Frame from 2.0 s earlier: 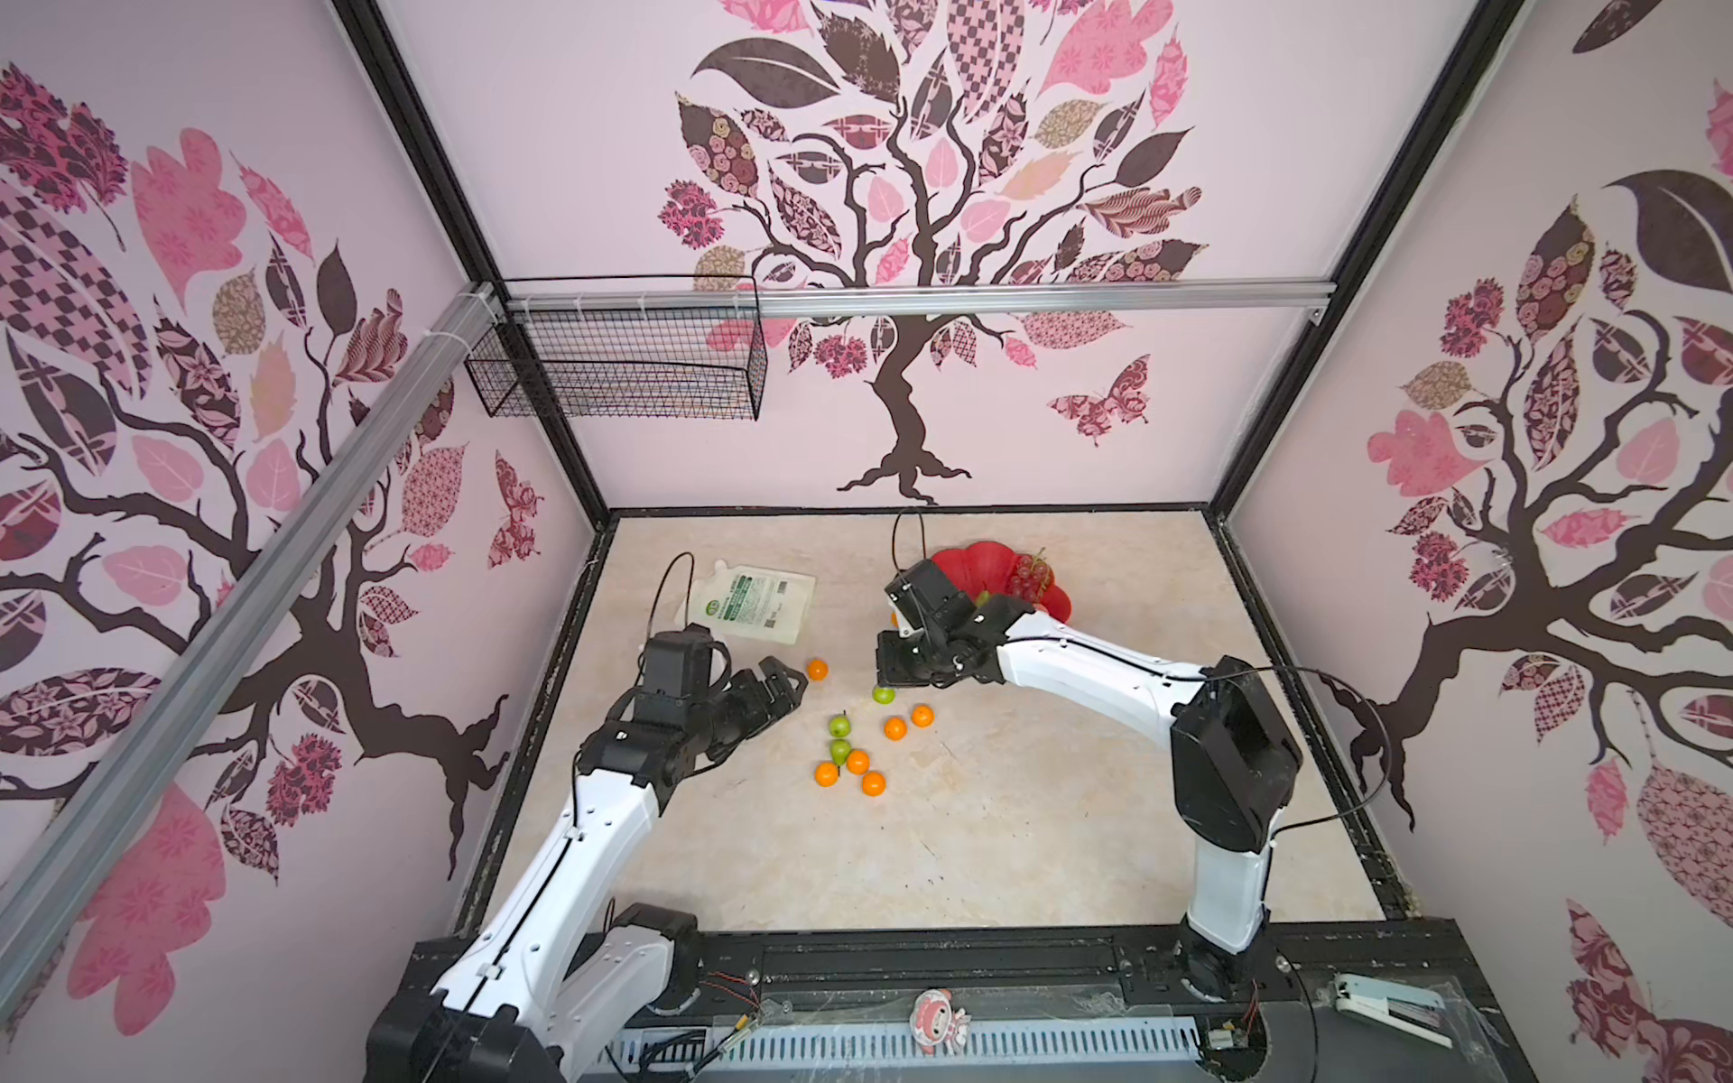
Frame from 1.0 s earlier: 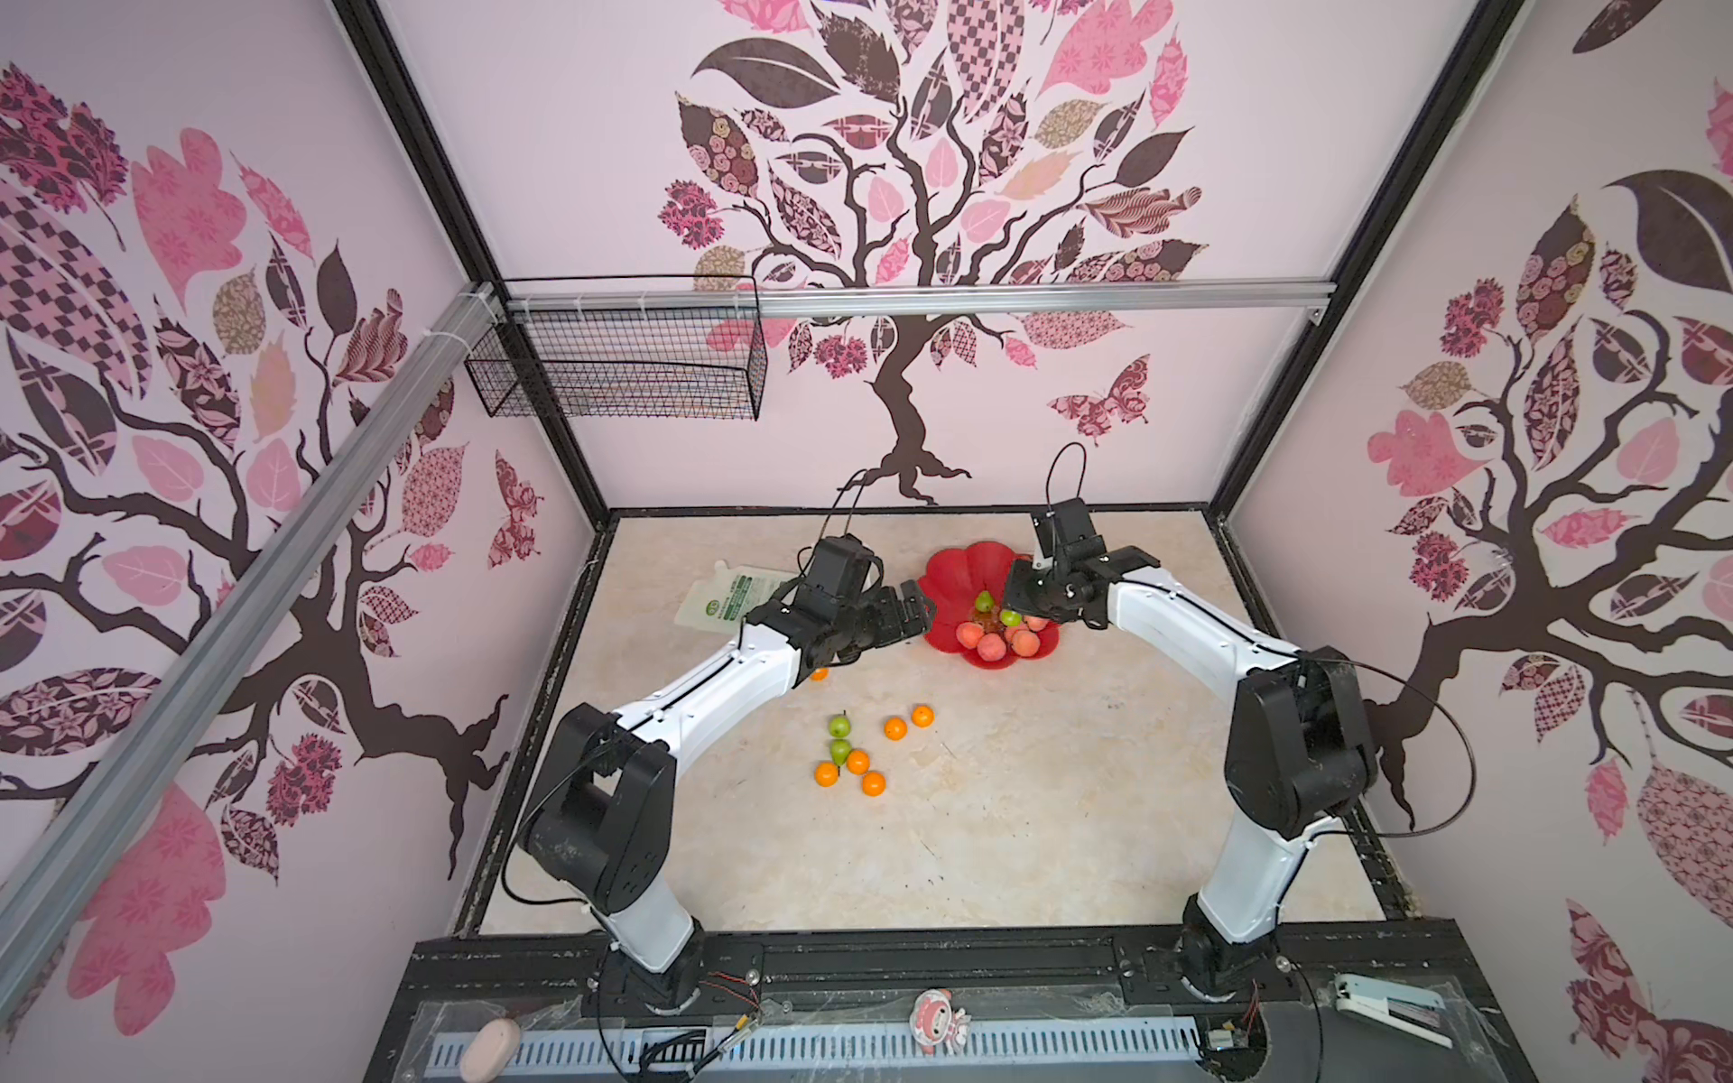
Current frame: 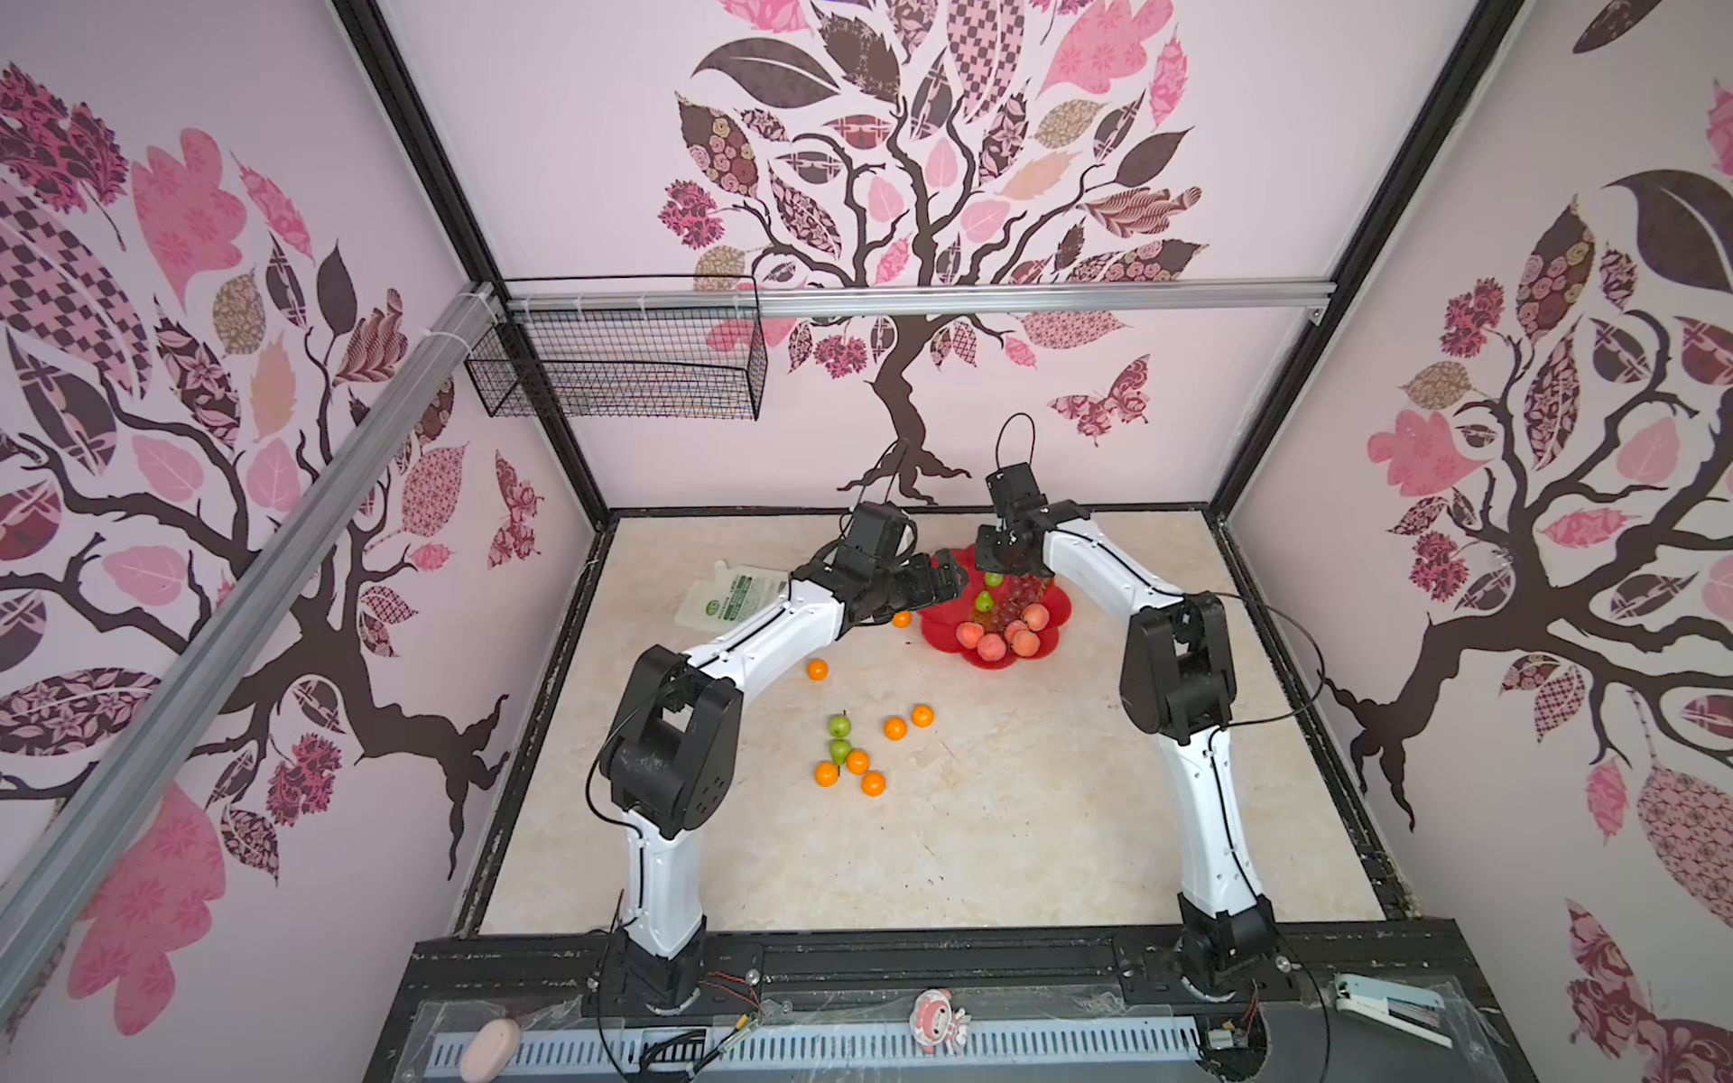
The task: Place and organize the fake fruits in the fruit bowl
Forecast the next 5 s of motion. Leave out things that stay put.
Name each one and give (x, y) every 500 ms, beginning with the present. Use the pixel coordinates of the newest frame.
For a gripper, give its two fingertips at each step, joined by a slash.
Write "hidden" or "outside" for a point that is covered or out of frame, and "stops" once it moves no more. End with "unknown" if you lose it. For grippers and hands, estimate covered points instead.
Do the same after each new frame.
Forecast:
robot's left gripper: (910, 594)/(963, 575) (911, 598)/(964, 580) (912, 598)/(965, 580) (913, 599)/(965, 580) (911, 598)/(964, 579) (885, 598)/(941, 579) (817, 675)/(878, 657) (745, 730)/(800, 697) (722, 743)/(770, 700) stops
robot's right gripper: (996, 558)/(996, 558) (997, 574)/(998, 574) (998, 576)/(999, 577) (996, 576)/(1001, 577) (994, 568)/(1004, 570) (988, 576)/(1002, 578) (931, 662)/(945, 663) (849, 702)/(870, 700) (817, 712)/(844, 709) (821, 726)/(849, 723) (818, 728)/(847, 723)

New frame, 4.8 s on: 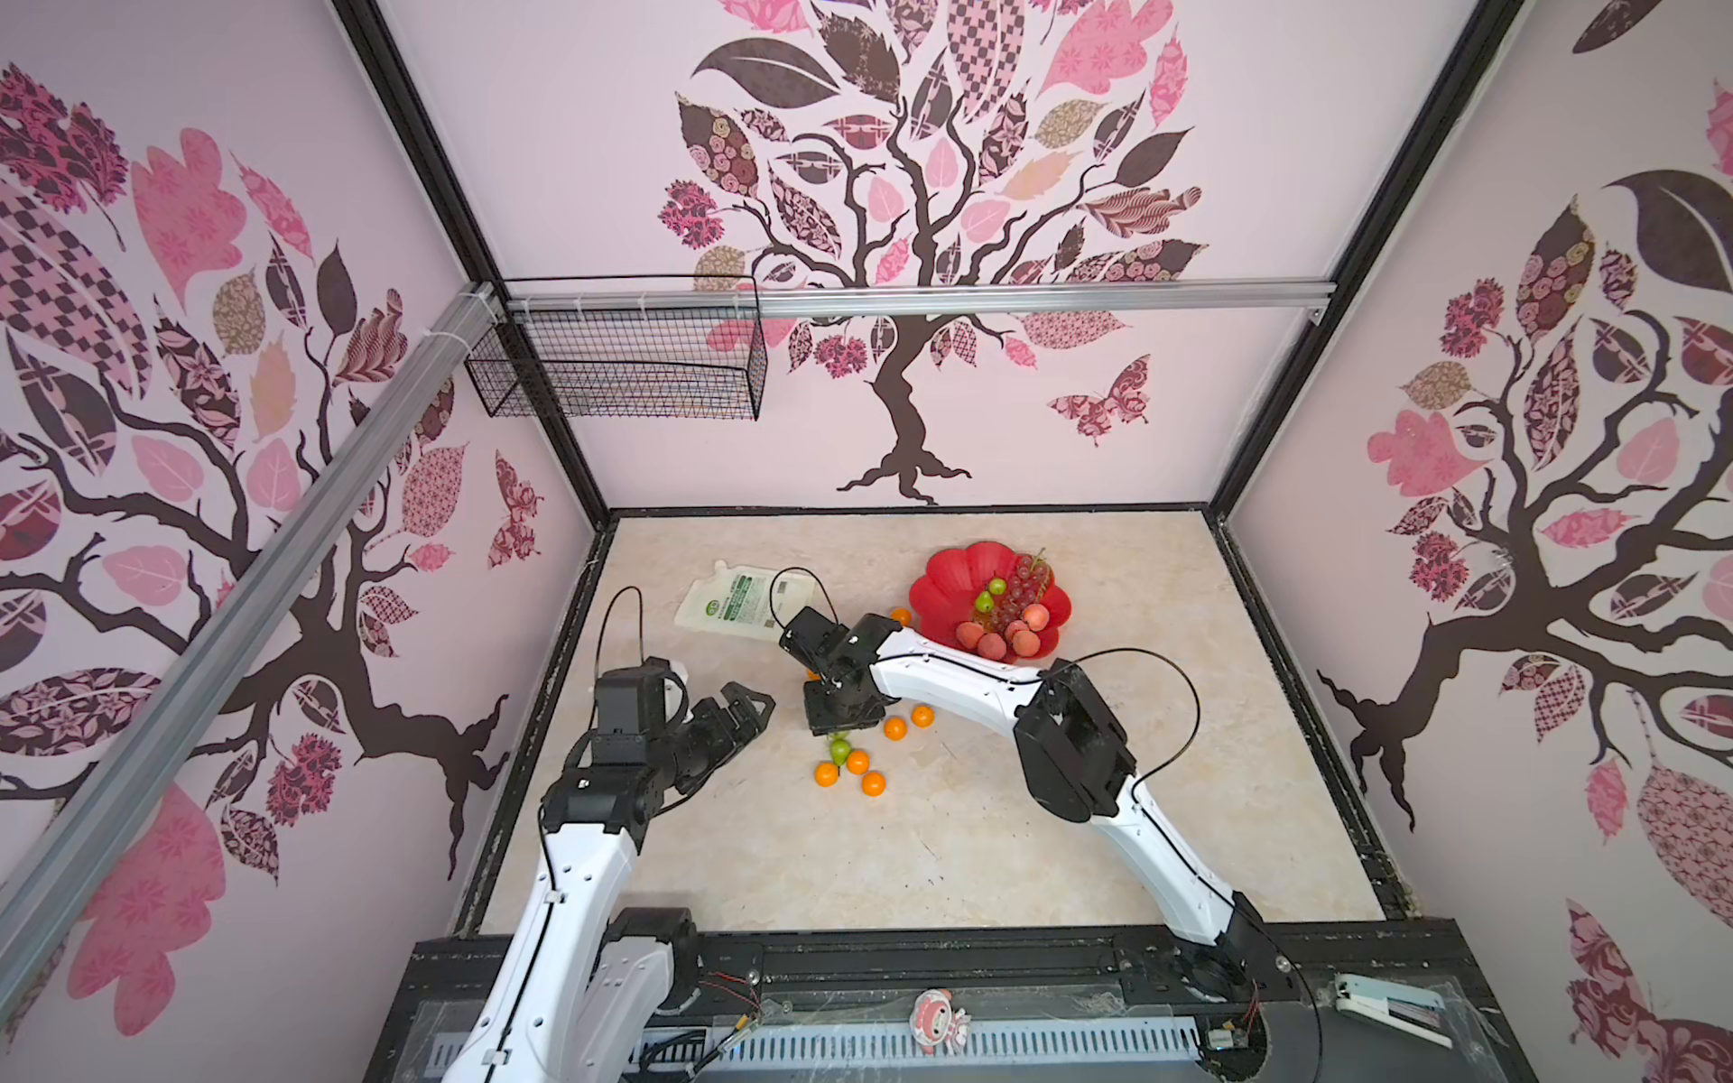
robot's left gripper: (727, 746)/(772, 703) (728, 745)/(773, 703) (728, 745)/(773, 703) (729, 743)/(775, 702) (767, 705)/(817, 673) (835, 655)/(889, 631) (880, 619)/(934, 598) (890, 616)/(943, 596) (891, 618)/(944, 598) (891, 618)/(944, 598) (873, 601)/(928, 583)
robot's right gripper: (819, 727)/(847, 723) (816, 732)/(843, 726) (822, 735)/(844, 730) (824, 729)/(844, 725) (857, 666)/(877, 665) (956, 622)/(975, 625) (982, 598)/(1001, 602) stops

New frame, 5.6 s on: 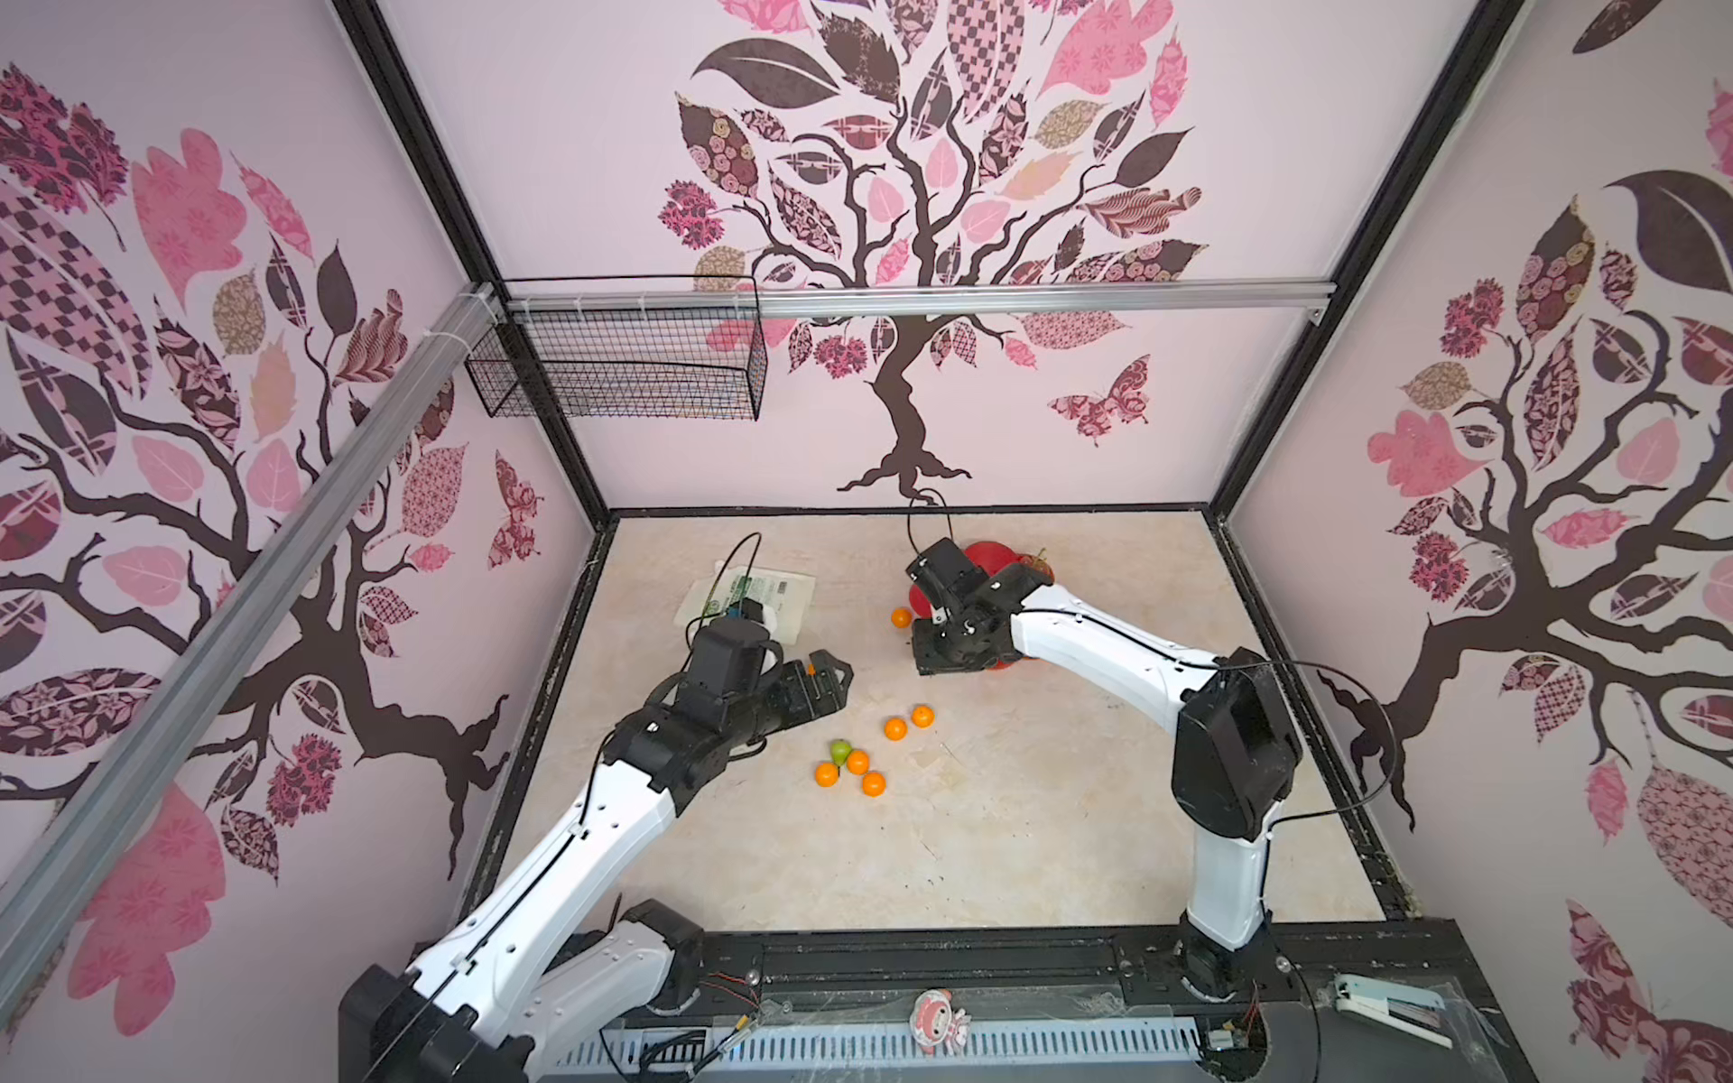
robot's left gripper: (791, 694)/(851, 672) (724, 737)/(778, 699) (715, 749)/(760, 703) (719, 749)/(763, 704) (720, 749)/(763, 703) (719, 749)/(763, 703) (719, 749)/(763, 703) (719, 749)/(763, 703) (722, 746)/(767, 704) (767, 712)/(816, 679) (825, 656)/(877, 629)
robot's right gripper: (919, 661)/(945, 660) (849, 708)/(875, 704) (820, 731)/(846, 725) (827, 748)/(854, 741) (824, 753)/(852, 746) (823, 752)/(848, 744) (824, 755)/(848, 748) (824, 753)/(845, 747) (815, 727)/(835, 722) (872, 670)/(893, 668) (957, 616)/(976, 617)

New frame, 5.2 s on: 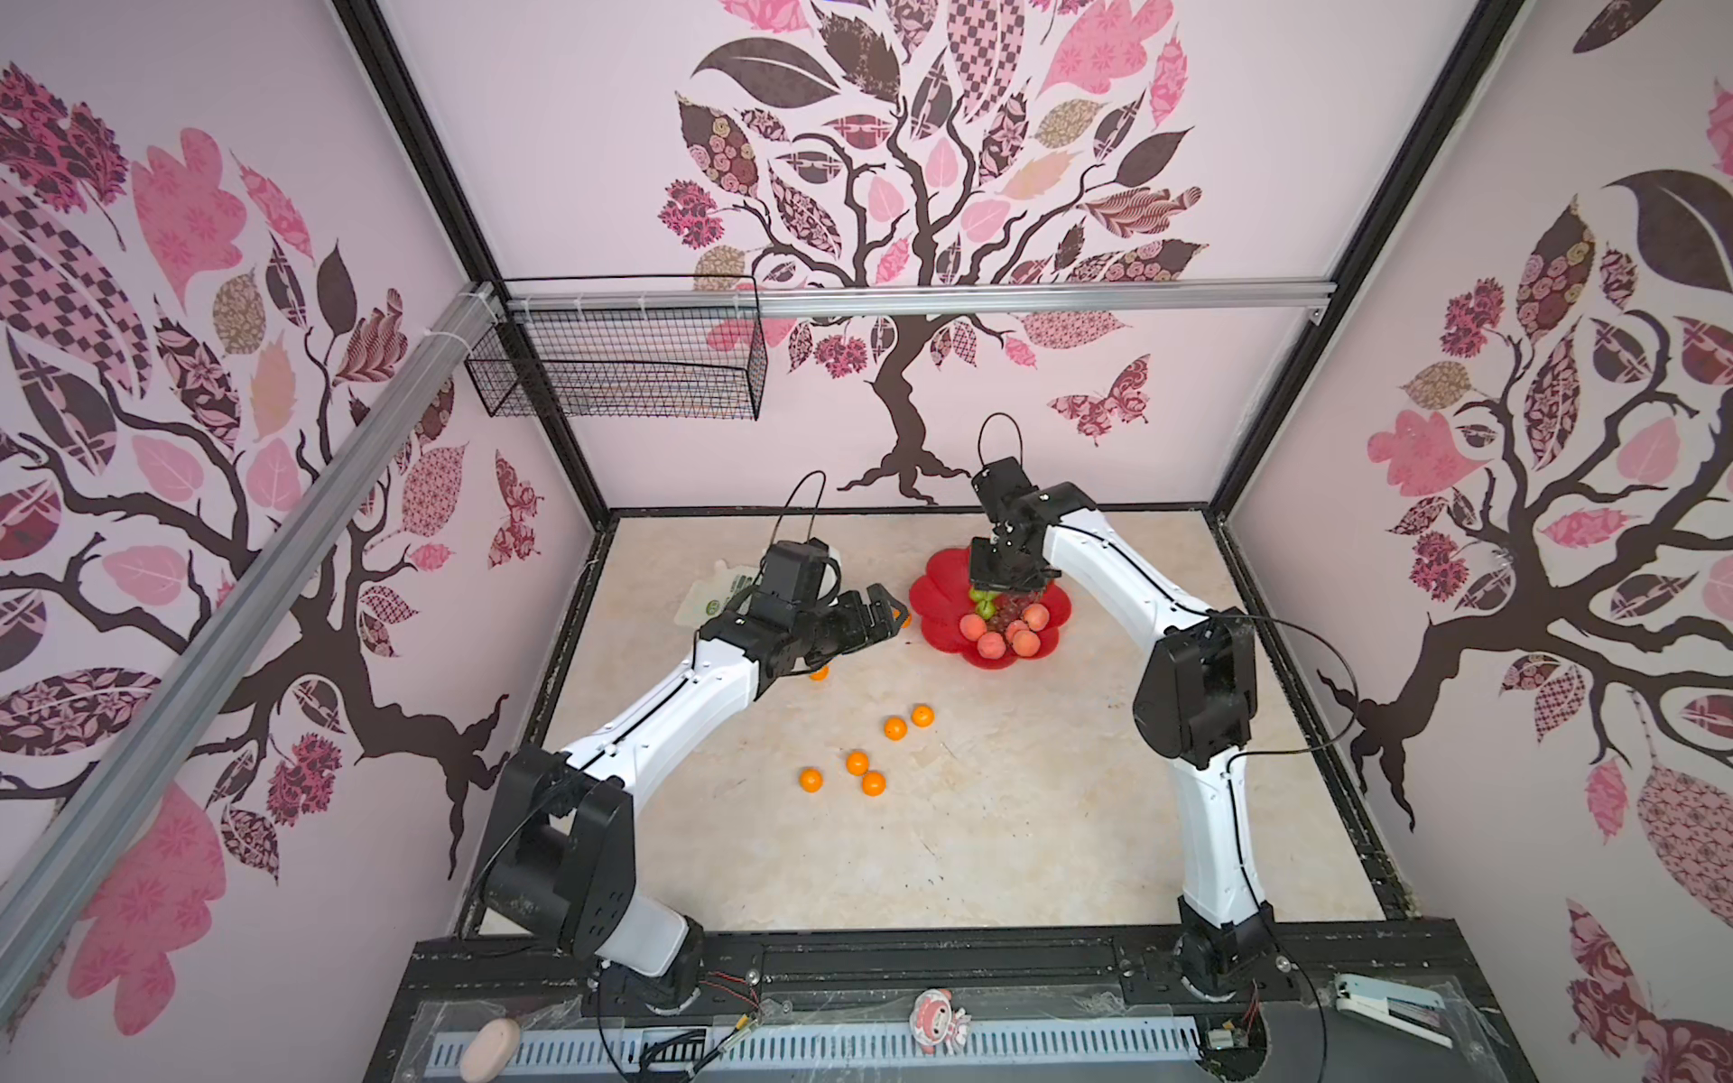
robot's left gripper: (851, 636)/(904, 612) (881, 600)/(931, 577) (891, 595)/(940, 572) (895, 600)/(943, 577) (897, 598)/(945, 575) (881, 599)/(934, 577) (840, 649)/(899, 630) (764, 728)/(827, 705) (716, 773)/(768, 728) stops
robot's right gripper: (978, 585)/(997, 587) (991, 567)/(1009, 569) (987, 563)/(1004, 564) (986, 560)/(1006, 562) (983, 557)/(1003, 558) (986, 547)/(1008, 550) (937, 610)/(960, 610) (859, 691)/(882, 686) (820, 744)/(845, 736) (805, 774)/(831, 764) (809, 780)/(835, 769)

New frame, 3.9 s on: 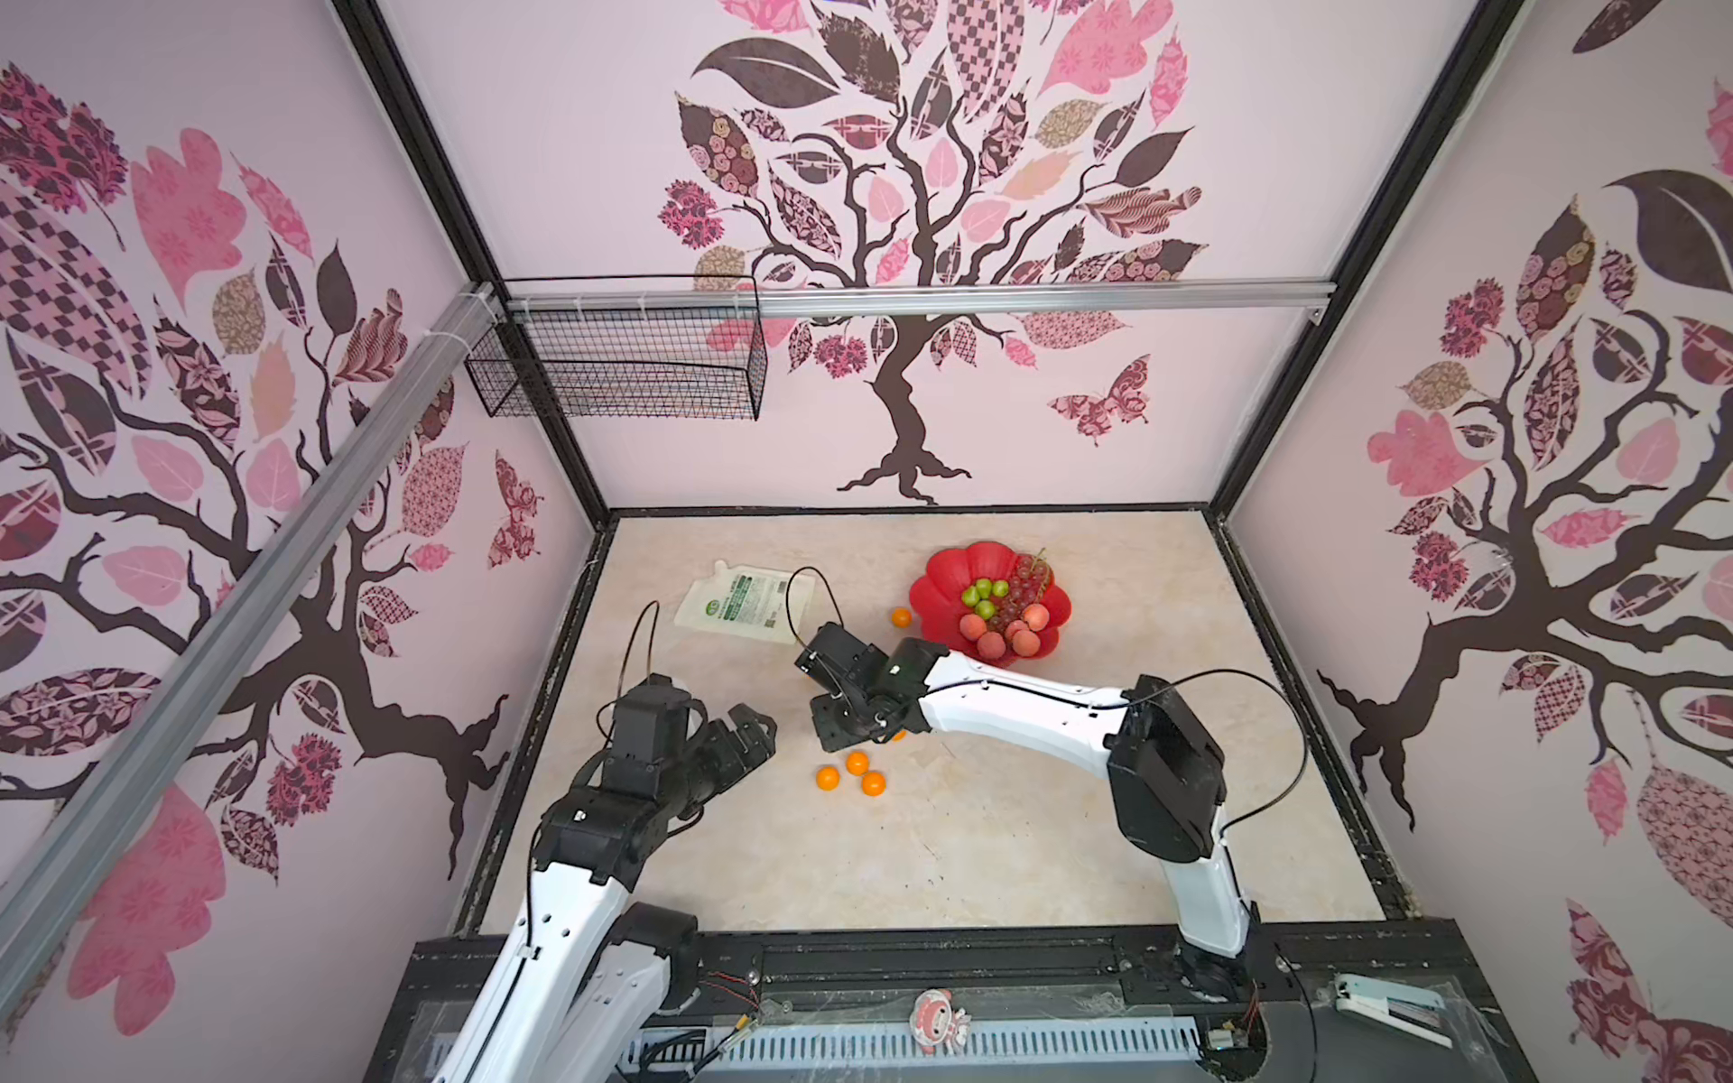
small orange: (826, 777) hidden hidden hidden (826, 780) hidden hidden hidden hidden (972, 644) hidden
robot's left gripper: (719, 767)/(774, 726) (712, 772)/(756, 722) (714, 774)/(757, 722) (715, 773)/(758, 721) (716, 772)/(758, 721) (717, 773)/(759, 722) (713, 774)/(758, 724) (705, 740)/(754, 694) (769, 702)/(826, 671) (848, 665)/(907, 644) (851, 632)/(906, 608)
robot's right gripper: (822, 732)/(846, 724) (804, 772)/(829, 762) (809, 780)/(835, 769) (809, 783)/(835, 772) (807, 783)/(833, 772) (812, 784)/(835, 773) (813, 783)/(833, 774) (805, 758)/(824, 751) (873, 695)/(891, 693) (957, 643)/(975, 645) (938, 601)/(955, 603)

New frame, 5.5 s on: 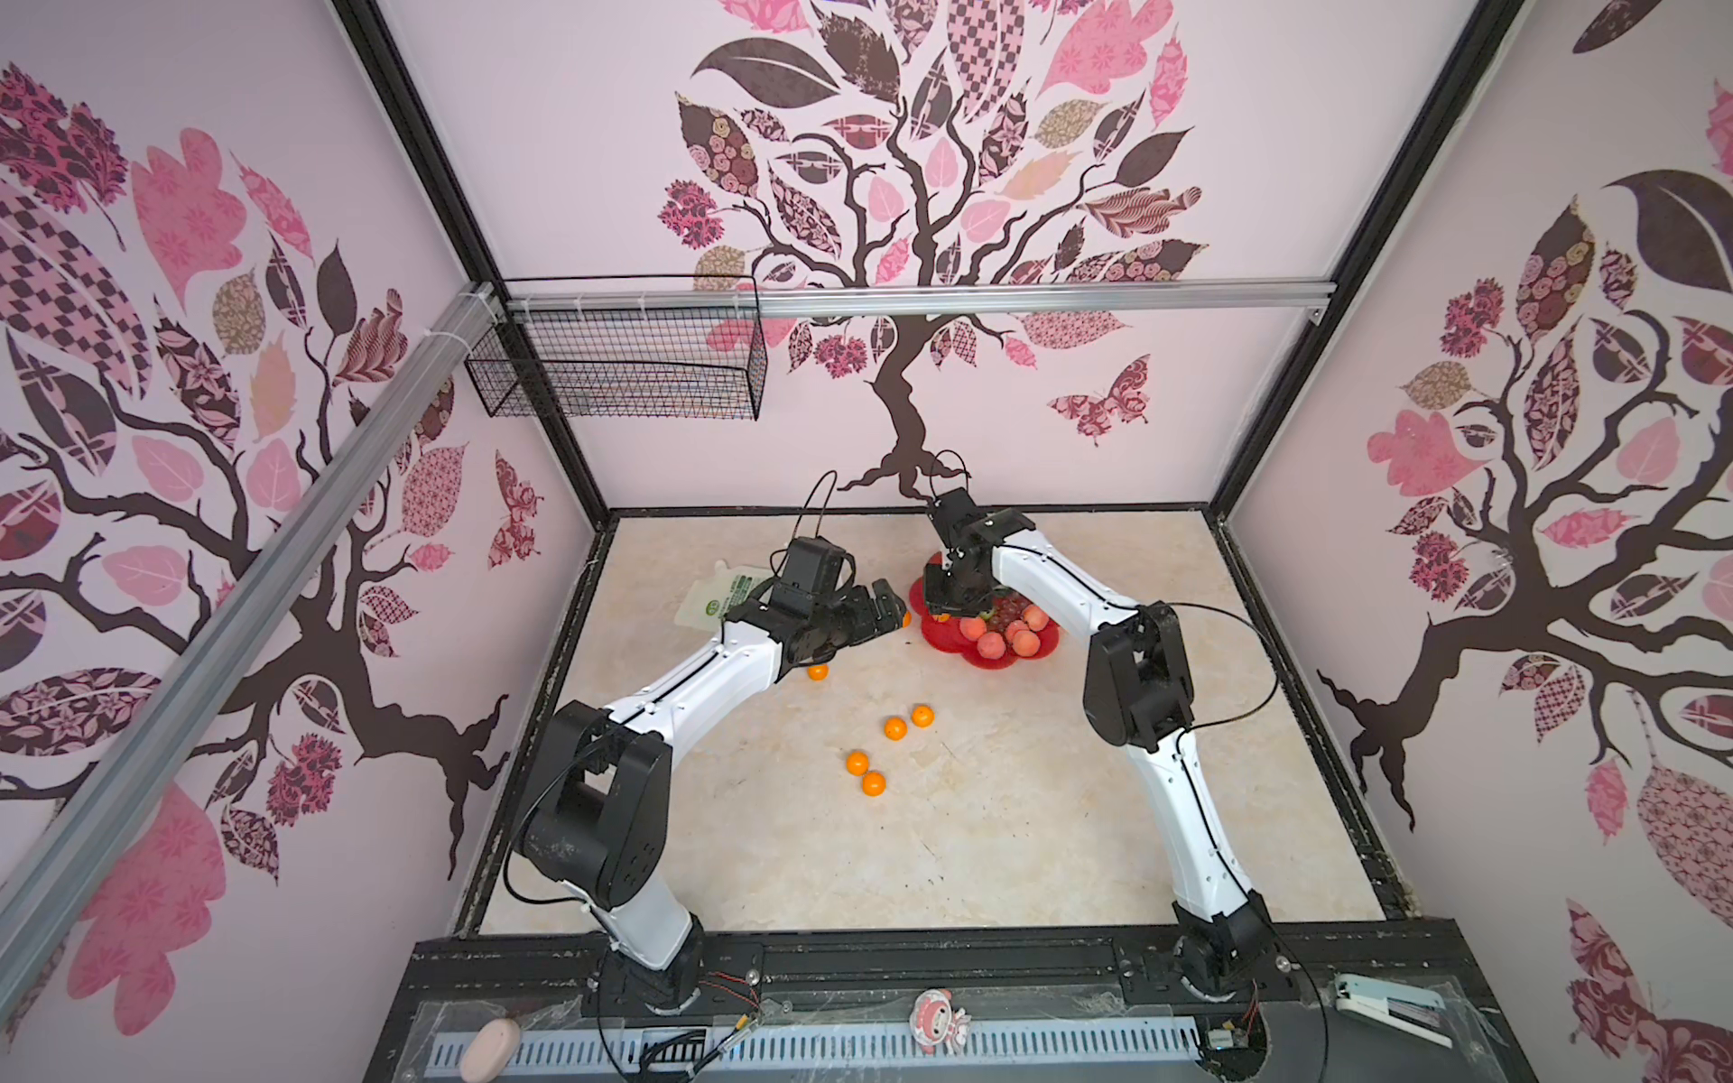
robot's left gripper: (849, 630)/(902, 606) (851, 632)/(904, 609) (851, 633)/(904, 610) (841, 631)/(899, 611) (826, 694)/(885, 676) (826, 715)/(883, 694) (821, 722)/(877, 698) (819, 723)/(876, 699) (818, 722)/(875, 698) (821, 722)/(879, 703) (837, 686)/(895, 669)
robot's right gripper: (931, 609)/(947, 611) (927, 611)/(947, 613) (927, 596)/(950, 598) (939, 593)/(963, 594) (934, 670)/(959, 667) (916, 696)/(941, 693) (912, 714)/(938, 710) (911, 721)/(935, 717) (914, 723)/(935, 719) (919, 722)/(938, 718) (944, 668)/(963, 667)

